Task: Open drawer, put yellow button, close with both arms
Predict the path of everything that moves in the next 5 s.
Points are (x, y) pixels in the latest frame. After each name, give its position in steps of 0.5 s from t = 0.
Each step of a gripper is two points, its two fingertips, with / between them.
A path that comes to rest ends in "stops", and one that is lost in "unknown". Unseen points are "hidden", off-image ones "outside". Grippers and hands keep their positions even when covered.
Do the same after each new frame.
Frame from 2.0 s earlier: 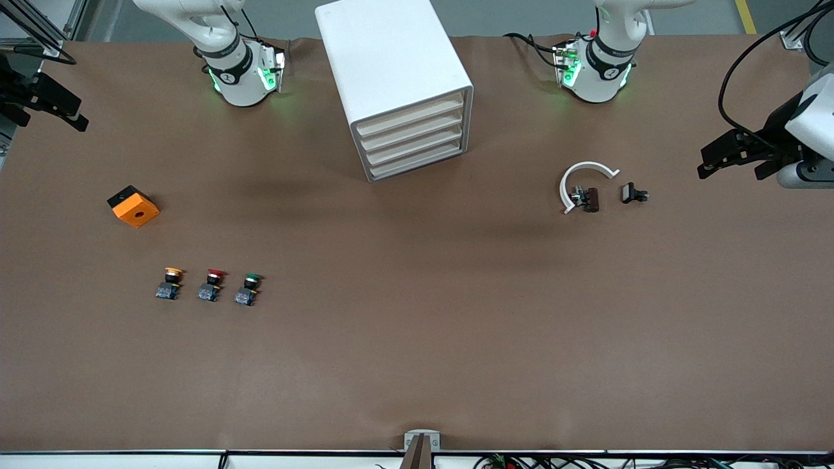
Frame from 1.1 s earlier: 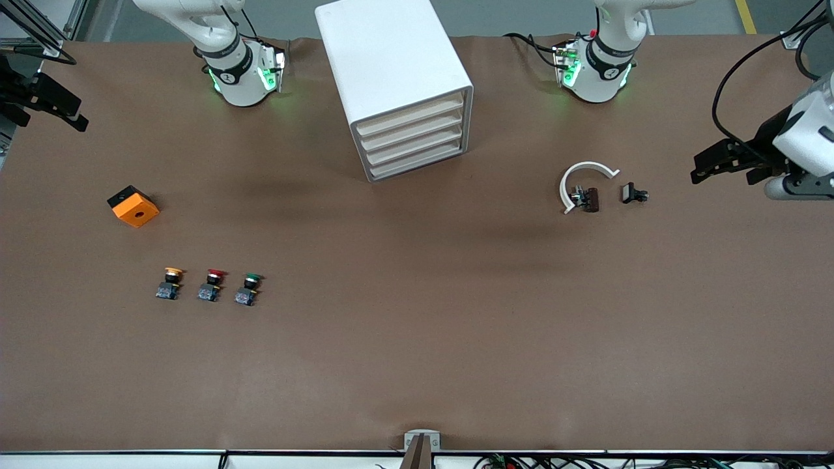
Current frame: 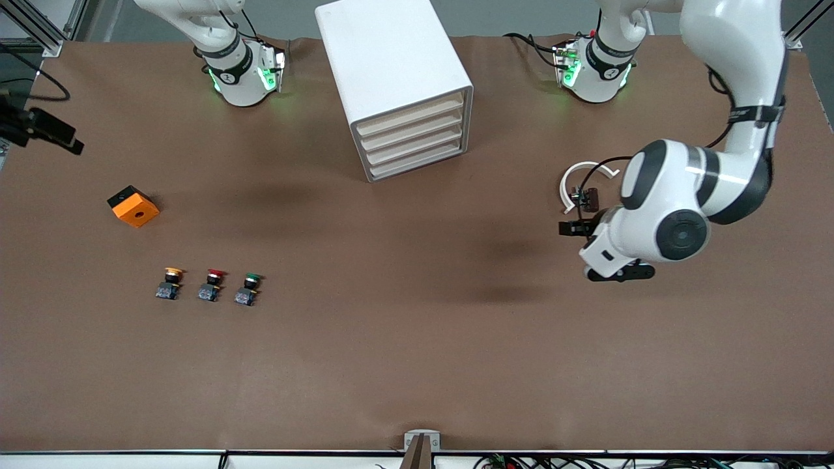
robot's left gripper: (567, 226)/(606, 223) (510, 222)/(541, 201) (476, 203)/(497, 172) (468, 187)/(480, 156) (458, 175)/(462, 147) (455, 155)/(457, 130) (447, 136)/(448, 116) (436, 114)/(436, 99) (433, 105)/(433, 102) (434, 106)/(434, 102) (435, 112)/(435, 109)
robot's right gripper: (27, 140)/(79, 148) (42, 173)/(89, 182) (55, 204)/(98, 212) (85, 227)/(124, 235) (112, 239)/(147, 247) (130, 262)/(163, 270) (144, 275)/(174, 283) (150, 280)/(181, 289) stops

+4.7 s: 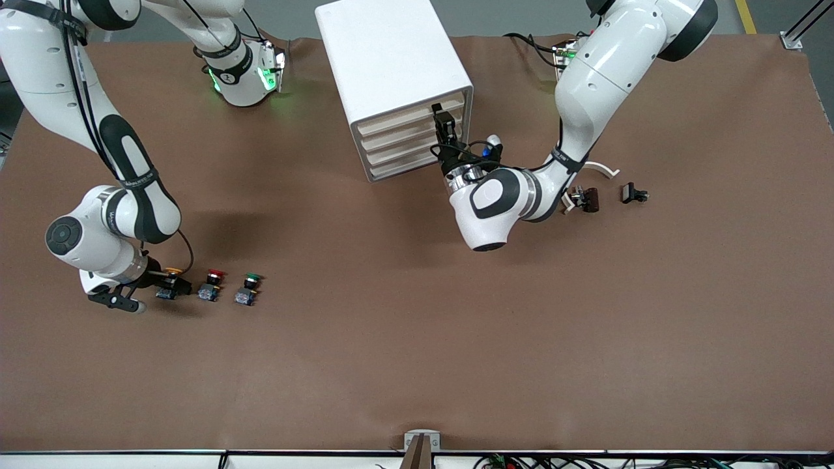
yellow push button: (169, 283) (169, 283) (169, 283) (169, 283) (169, 283) (170, 282) (169, 278) (171, 275) (183, 267) (204, 255) (238, 239)
white drawer: (396, 61) (399, 76) (403, 92) (411, 108) (419, 123) (427, 139) (430, 146) stops
robot's left gripper: (434, 107)/(434, 104) (437, 117)/(437, 113) (439, 128)/(439, 124) (449, 147)/(449, 143) (460, 167)/(460, 163) (468, 178)/(468, 173) (473, 186)/(473, 181) (472, 191)/(473, 182) (468, 202)/(476, 169) (483, 213)/(502, 179) (494, 228)/(521, 199)
robot's right gripper: (154, 284)/(184, 292) (152, 286)/(182, 295) (149, 288)/(180, 297) (149, 289)/(180, 296) (157, 292)/(174, 296) (159, 292)/(172, 295) (159, 286)/(173, 289) (161, 283)/(174, 288) (170, 274)/(182, 281) (193, 261)/(205, 270) (226, 244)/(238, 256)

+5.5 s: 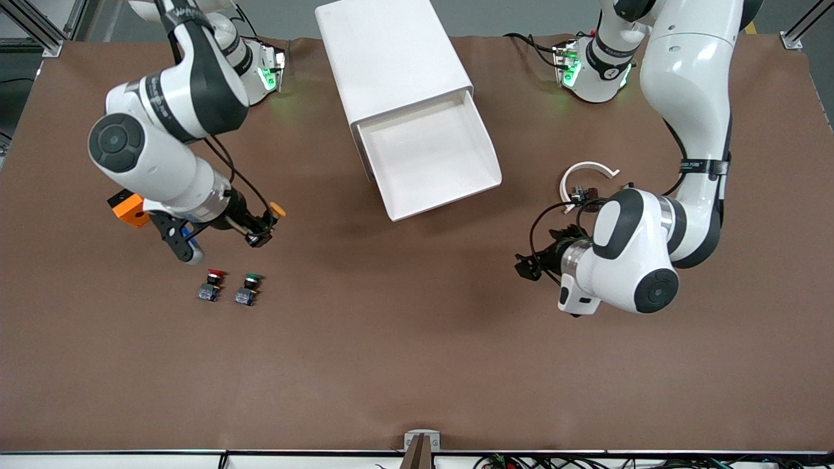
yellow push button: (268, 221) (298, 189) (352, 156) (391, 141) (408, 148) (426, 155) (437, 160) stops
robot's left gripper: (518, 256)/(549, 233) (560, 256)/(593, 242) (618, 221)/(656, 217) (660, 198)/(706, 197) (683, 179)/(732, 178) (675, 172)/(725, 173) (643, 187)/(690, 189) (562, 212)/(603, 210) (507, 210)/(545, 204) (472, 206)/(510, 198) (450, 208)/(485, 197)
robot's right gripper: (255, 225)/(266, 239) (277, 193)/(287, 208) (342, 160)/(352, 175) (389, 134)/(398, 149) (410, 142)/(418, 157) (422, 157)/(429, 172) (424, 163)/(429, 177) (426, 166)/(431, 181) stops

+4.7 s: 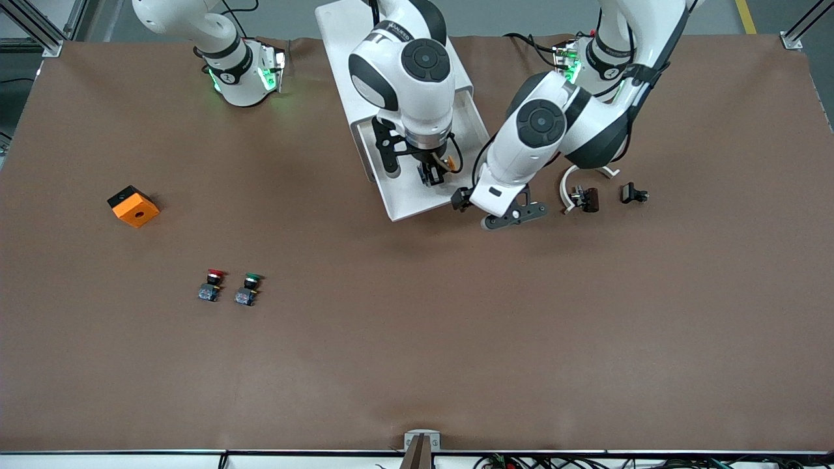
yellow push button: (439, 165) (438, 164) (434, 161) (430, 157) (425, 148) (417, 131) (409, 116) hidden hidden hidden hidden
white drawer: (429, 151) (424, 148) (422, 143) (420, 138) (416, 127) (409, 109) (403, 92) (398, 73) (396, 62) stops
robot's left gripper: (463, 207)/(499, 198) (447, 208)/(482, 196) (438, 202)/(472, 190) (434, 198)/(468, 187) (424, 189)/(457, 176) (411, 177)/(442, 161) (400, 164)/(430, 146) (389, 149)/(418, 131) (385, 143)/(414, 125) (398, 178)/(426, 155) (478, 217)/(510, 193)
robot's right gripper: (426, 168)/(431, 182) (426, 164)/(434, 188) (414, 150)/(435, 182) (384, 149)/(418, 173) (309, 166)/(351, 187) (219, 186)/(267, 200) (123, 194)/(174, 203) (81, 207)/(132, 213) (40, 202)/(90, 209) (46, 192)/(98, 198) (25, 170)/(76, 178)

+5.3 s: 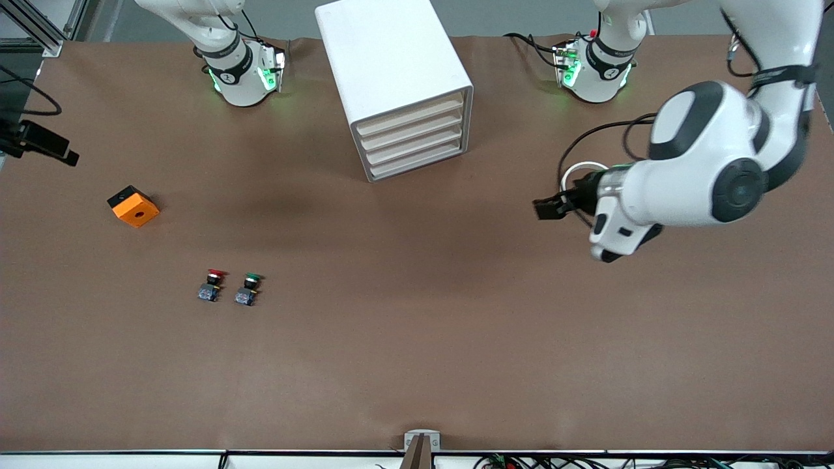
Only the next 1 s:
robot's left gripper: (537, 204)/(574, 185) (626, 171)/(670, 165) (668, 159)/(713, 157)
robot's right gripper: (23, 151)/(74, 159) (19, 128)/(69, 136) (15, 122)/(66, 130)

